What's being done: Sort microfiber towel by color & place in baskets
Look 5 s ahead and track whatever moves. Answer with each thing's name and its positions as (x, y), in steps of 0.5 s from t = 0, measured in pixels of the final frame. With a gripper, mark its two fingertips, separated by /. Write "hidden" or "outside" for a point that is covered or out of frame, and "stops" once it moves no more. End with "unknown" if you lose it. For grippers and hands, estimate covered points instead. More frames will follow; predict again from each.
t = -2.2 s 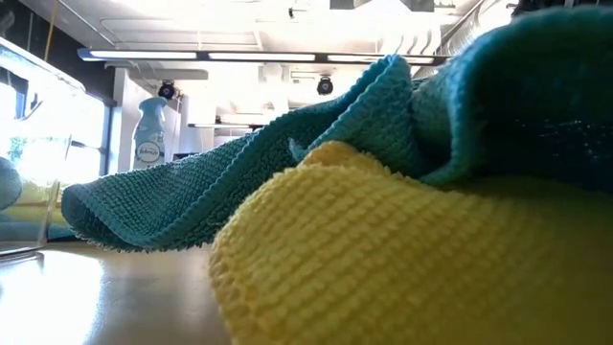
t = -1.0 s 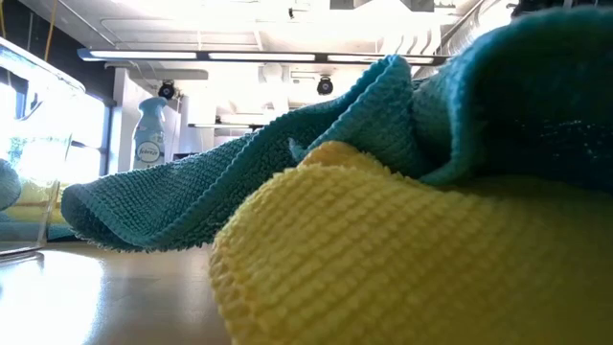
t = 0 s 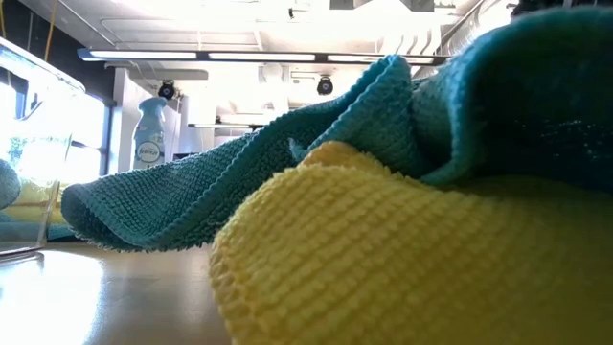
yellow microfiber towel: hidden hidden hidden hidden hidden hidden hidden (421, 82) (439, 84) hidden hidden
robot's left gripper: outside (28, 45)/(38, 31) (185, 92)/(184, 87) (184, 125)/(182, 116) (181, 99)/(180, 90) (181, 85)/(179, 74) (180, 84)/(178, 72) (183, 79)/(181, 67) (185, 81)/(186, 69) (194, 73)/(199, 61) (194, 74)/(200, 62)
robot's right gripper: (485, 103)/(484, 117) (479, 91)/(478, 106) (462, 58)/(462, 76) (420, 45)/(423, 60) (361, 102)/(368, 109) (342, 210)/(351, 211) (351, 233)/(352, 233) (401, 92)/(401, 92) (458, 57)/(458, 57) (441, 129)/(441, 129) (442, 181)/(442, 181)

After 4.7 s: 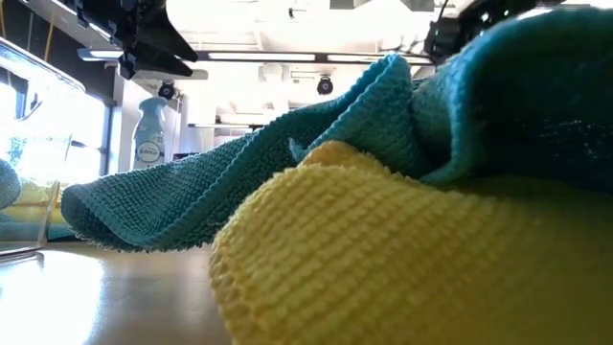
yellow microfiber towel: (46, 199) (46, 199) (46, 199) (46, 199) (46, 199) (46, 199) (46, 199) (46, 199) (48, 197) (52, 194) (111, 120)
robot's left gripper: (194, 73)/(199, 62) (193, 75)/(200, 63) (192, 76)/(199, 64) (192, 76)/(199, 65) (177, 92)/(185, 82) (111, 133)/(121, 129) (65, 146)/(73, 146) (64, 147)/(72, 146) (58, 185)/(66, 186) (79, 162)/(80, 162) (150, 43)/(150, 43)
robot's right gripper: (447, 153)/(447, 153) (444, 206)/(445, 206) (435, 218)/(446, 217) (441, 166)/(454, 168) (447, 138)/(460, 142) (464, 113)/(475, 117) (483, 111)/(494, 116) (492, 136)/(498, 139) (483, 132)/(486, 133) (476, 130)/(478, 131) (491, 152)/(491, 152)

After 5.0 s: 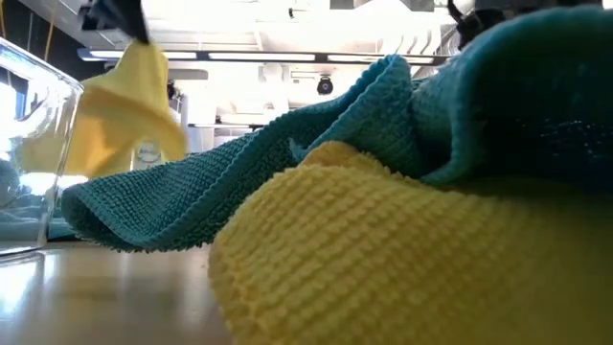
yellow microfiber towel: (111, 120) (194, 84) (281, 68) (368, 52) (371, 53) (388, 62) (402, 73) hidden hidden hidden hidden
robot's left gripper: (150, 43)/(150, 43) outside outside outside outside (311, 25)/(320, 15) (268, 80)/(272, 78) (220, 104)/(224, 100) (205, 107)/(209, 103) stops
robot's right gripper: (491, 152)/(491, 152) (446, 122)/(446, 123) (404, 26)/(400, 41) (372, 38)/(365, 54) (371, 59)/(371, 60) (386, 68)/(386, 68) (414, 73)/(414, 73) (461, 108)/(461, 108) (464, 132)/(464, 132) (467, 173)/(467, 173) (461, 207)/(464, 207)

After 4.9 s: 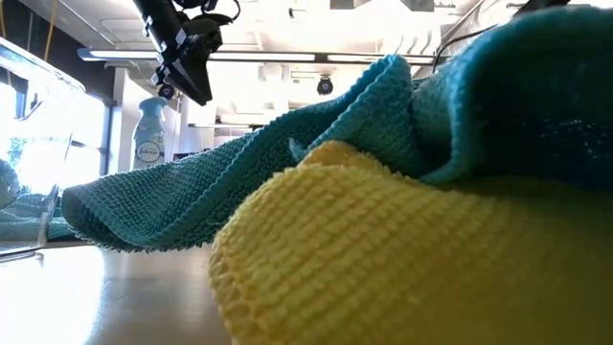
robot's left gripper: (205, 106)/(210, 102) (205, 106)/(210, 102) (205, 106)/(210, 102) (206, 105)/(211, 101) (206, 106)/(211, 101) (206, 105)/(211, 101) (205, 106)/(211, 102) (220, 92)/(227, 87) (270, 43)/(274, 38) (321, 16)/(326, 11) (386, 34)/(395, 24)
robot's right gripper: (466, 204)/(467, 204) (448, 207)/(459, 208) (452, 186)/(464, 187) (442, 166)/(450, 167) (465, 200)/(465, 200) (470, 213)/(471, 212) (463, 170)/(470, 169) (465, 146)/(472, 147) (499, 127)/(499, 127) (528, 118)/(528, 118) (529, 116)/(529, 116)

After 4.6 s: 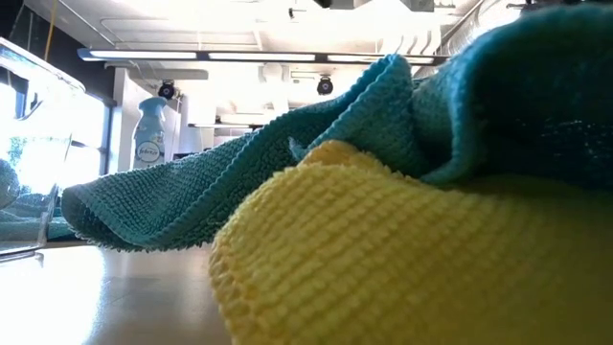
teal microfiber towel: (383, 136) (383, 136) (383, 136) (380, 135) (412, 97) (249, 30) hidden hidden hidden hidden hidden
robot's left gripper: (331, 11)/(336, 5) (398, 49)/(409, 37) (464, 113)/(486, 98) (447, 218)/(471, 219) (472, 19)/(473, 18) outside outside outside outside outside outside
robot's right gripper: (527, 118)/(527, 118) (529, 116)/(529, 116) (533, 118)/(533, 118) (530, 118)/(530, 118) (526, 116)/(526, 116) (514, 124)/(514, 124) (497, 141)/(497, 141) (466, 129)/(466, 129) (459, 143)/(459, 143) stops

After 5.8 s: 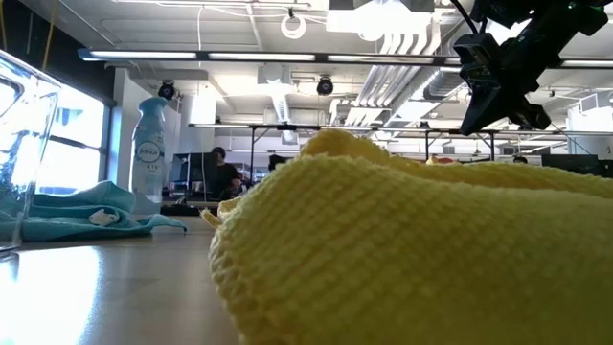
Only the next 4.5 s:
robot's left gripper: outside outside outside outside outside (39, 10)/outside (103, 33)/(102, 19) (82, 73)/(78, 60) (130, 91)/(130, 82) (175, 70)/(181, 61)
robot's right gripper: (459, 146)/(459, 146) (460, 146)/(460, 146) (460, 146)/(460, 146) (459, 146)/(459, 146) (460, 143)/(460, 143) (448, 76)/(448, 76) (523, 75)/(523, 75) outside (595, 242)/outside (528, 230)/(529, 230)

